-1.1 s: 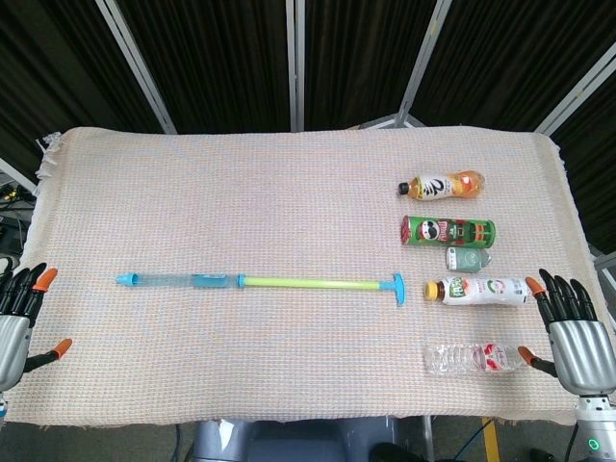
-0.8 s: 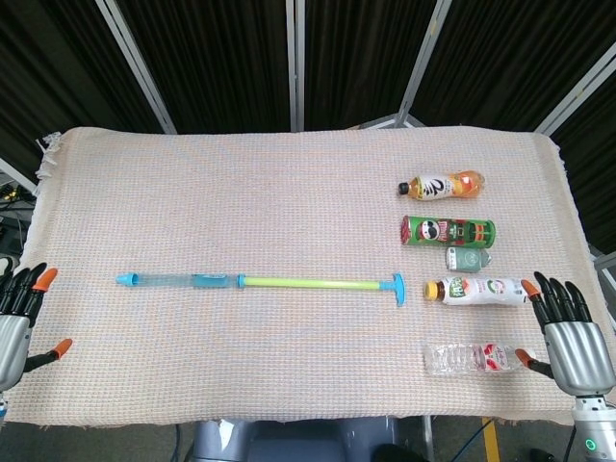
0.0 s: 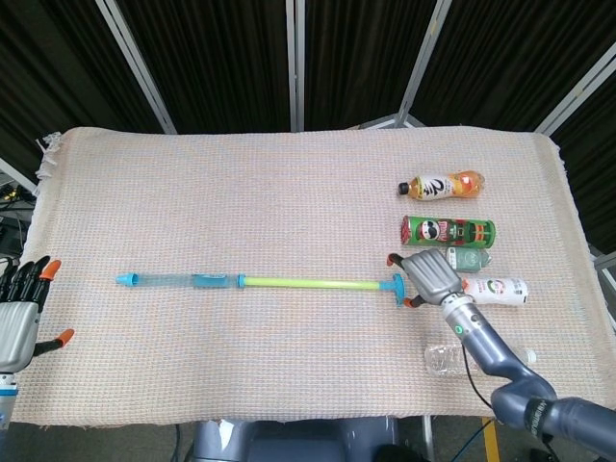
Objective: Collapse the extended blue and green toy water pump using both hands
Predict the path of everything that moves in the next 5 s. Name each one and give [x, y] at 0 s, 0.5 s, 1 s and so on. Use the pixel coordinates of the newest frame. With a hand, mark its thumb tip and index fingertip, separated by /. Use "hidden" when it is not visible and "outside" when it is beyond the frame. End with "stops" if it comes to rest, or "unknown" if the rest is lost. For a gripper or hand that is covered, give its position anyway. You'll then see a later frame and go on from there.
blue and green toy water pump: [260, 282] [260, 282] [260, 282] [259, 286] [259, 294] [264, 294] [265, 293] [269, 292] [272, 287] [274, 277] [281, 274]
left robot hand: [73, 330]/[60, 261] [72, 327]/[59, 258] [73, 327]/[60, 258] [76, 325]/[64, 256] [87, 315]/[80, 251] [125, 303]/[131, 258] [147, 312]/[154, 284] [159, 310]/[167, 287] [163, 301]/[167, 286] [176, 287]/[180, 270] [208, 283]/[212, 267]
right robot hand: [404, 301]/[389, 264] [375, 293]/[368, 273] [380, 294]/[373, 280] [385, 293]/[378, 280] [387, 292]/[381, 281] [391, 292]/[386, 281] [393, 289]/[389, 279] [397, 287]/[393, 276] [399, 283]/[395, 272] [386, 281]/[382, 269] [366, 279]/[363, 268]

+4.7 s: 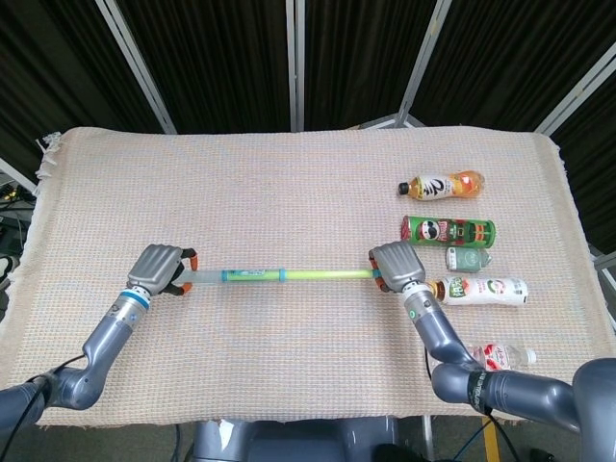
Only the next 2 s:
left robot hand: [191, 284]/[194, 269] [219, 282]/[223, 267] [231, 282]/[234, 268] [216, 269]/[226, 224] [166, 273]/[165, 214]
right robot hand: [377, 279]/[374, 269] [358, 278]/[355, 268] [351, 277]/[347, 267] [372, 284]/[355, 225] [421, 282]/[411, 218]

